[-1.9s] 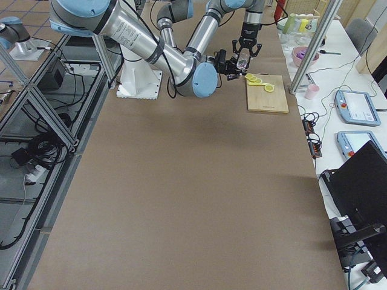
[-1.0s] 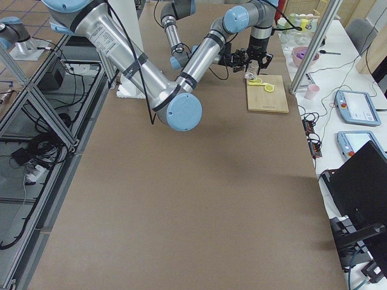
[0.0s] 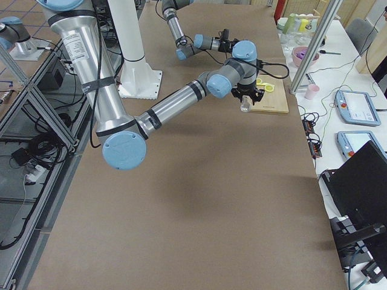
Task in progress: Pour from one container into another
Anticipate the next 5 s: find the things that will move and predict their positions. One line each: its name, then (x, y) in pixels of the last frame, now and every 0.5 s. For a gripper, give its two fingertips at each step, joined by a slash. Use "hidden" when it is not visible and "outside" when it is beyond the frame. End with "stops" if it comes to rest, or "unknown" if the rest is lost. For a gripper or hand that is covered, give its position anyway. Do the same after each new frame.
small clear glass cup: (246, 104) (244, 120) (242, 137) (240, 150) (239, 160) (238, 162) (237, 159) (236, 156) (235, 152) (236, 150) (237, 148)
steel double-cone jigger: hidden hidden (219, 30) (215, 28) (208, 24) (208, 23) (211, 23) (215, 23) (216, 27) (217, 30) (217, 33)
robot's left gripper: (248, 50)/(248, 52) (237, 42)/(237, 45) (226, 34)/(225, 36) (217, 27)/(216, 28) (209, 24)/(209, 26) (209, 24)/(209, 25) (213, 23)/(213, 25) (218, 25)/(218, 26) (219, 27)/(220, 29) (220, 30)/(220, 33) (220, 32)/(220, 34)
robot's right gripper: (243, 101)/(253, 103) (240, 117)/(250, 120) (240, 136)/(250, 139) (239, 150)/(248, 154) (238, 159)/(247, 163) (237, 157)/(246, 162) (237, 153)/(245, 158) (236, 152)/(244, 156) (235, 148)/(243, 153) (234, 145)/(242, 149) (235, 141)/(243, 146)

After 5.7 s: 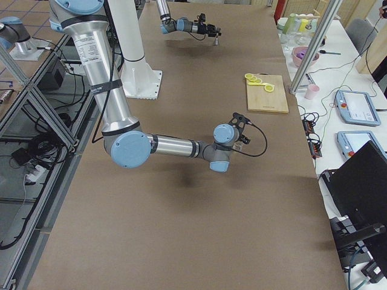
robot's left gripper: (219, 31)/(220, 35) (218, 30)/(219, 36) (218, 27)/(219, 33) (216, 19)/(217, 25) (220, 15)/(219, 22) (232, 15)/(229, 23) (240, 16)/(236, 25) (240, 13)/(235, 21) outside/(237, 4) outside outside
robot's right gripper: (234, 132)/(246, 139) (238, 130)/(251, 137) (245, 133)/(260, 142) (247, 143)/(263, 153) (246, 161)/(261, 176) (246, 175)/(256, 194) (244, 179)/(250, 199) (236, 184)/(241, 204) (233, 184)/(240, 204) (230, 187)/(235, 208) (227, 188)/(227, 209)

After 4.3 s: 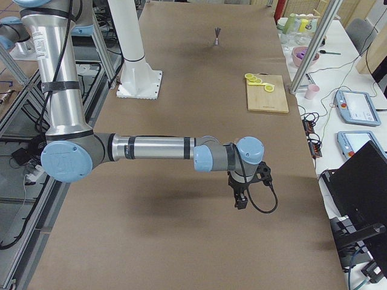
robot's right gripper: (231, 185)/(237, 205) (229, 188)/(231, 209) (223, 189)/(223, 210) (226, 180)/(226, 200) (226, 175)/(227, 196) (226, 179)/(227, 200) (224, 185)/(224, 205) (225, 184)/(225, 204) (227, 181)/(228, 202) (227, 182)/(227, 203) (226, 184)/(227, 205)

